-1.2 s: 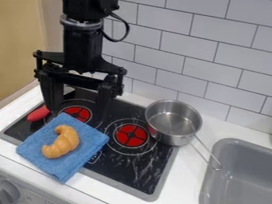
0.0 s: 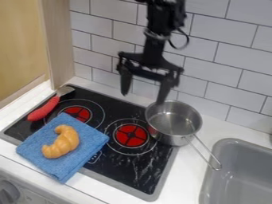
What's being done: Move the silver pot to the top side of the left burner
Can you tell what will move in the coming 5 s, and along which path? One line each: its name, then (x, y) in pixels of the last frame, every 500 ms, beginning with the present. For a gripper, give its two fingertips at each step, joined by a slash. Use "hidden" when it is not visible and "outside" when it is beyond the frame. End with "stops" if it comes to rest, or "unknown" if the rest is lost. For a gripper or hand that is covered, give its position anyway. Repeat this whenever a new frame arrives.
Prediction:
silver pot: (174, 124) (177, 125) (180, 126) (183, 127) (179, 123) (164, 111) (130, 107) (103, 109) (101, 105) (99, 101) (96, 100)
black robot gripper: (124, 95)/(159, 105) (134, 106)/(161, 114) (143, 116)/(162, 123) (151, 122)/(162, 126) (149, 120)/(156, 122) (134, 113)/(141, 114) (100, 109)/(107, 109) (72, 114)/(80, 113) (71, 111)/(80, 110) (69, 109)/(82, 106) (59, 103)/(84, 102)

